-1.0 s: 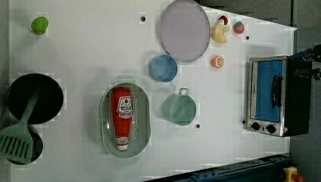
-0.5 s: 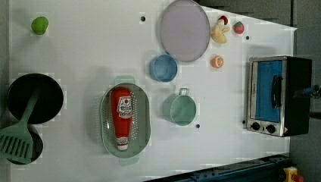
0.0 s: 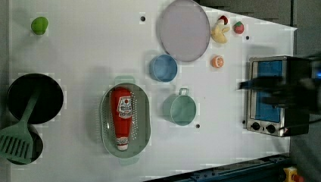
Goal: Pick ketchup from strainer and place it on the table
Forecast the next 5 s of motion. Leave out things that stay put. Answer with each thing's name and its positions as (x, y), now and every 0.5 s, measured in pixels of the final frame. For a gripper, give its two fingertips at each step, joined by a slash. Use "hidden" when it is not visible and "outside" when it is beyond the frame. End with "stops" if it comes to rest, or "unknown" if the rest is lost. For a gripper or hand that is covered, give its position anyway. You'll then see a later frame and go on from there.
red plush ketchup bottle: (122, 116) (122, 116) (122, 116) (122, 115) (122, 114) (120, 117) (135, 120) (173, 98) (215, 81) (235, 87) (224, 97)
green oval strainer: (125, 120) (125, 120) (125, 120) (126, 120) (126, 119) (123, 122) (120, 124) stops
black robot gripper: (240, 84)/(238, 88) (157, 107)/(158, 111) (132, 113)/(136, 116) (116, 114)/(124, 116) (113, 110)/(127, 111) (111, 112)/(126, 113) (126, 114)/(141, 115) (166, 90)/(180, 96) (211, 70)/(225, 80) (234, 76)/(247, 87) (222, 88)/(233, 98)

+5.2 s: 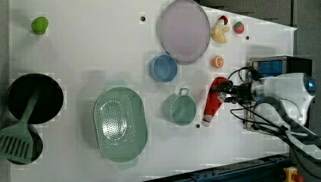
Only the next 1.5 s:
red plush ketchup bottle: (215, 99) (211, 97) (208, 95) (206, 94)
black robot gripper: (212, 89)/(224, 100) (243, 79)/(253, 94) (274, 69)/(282, 89) (291, 63)/(298, 86)

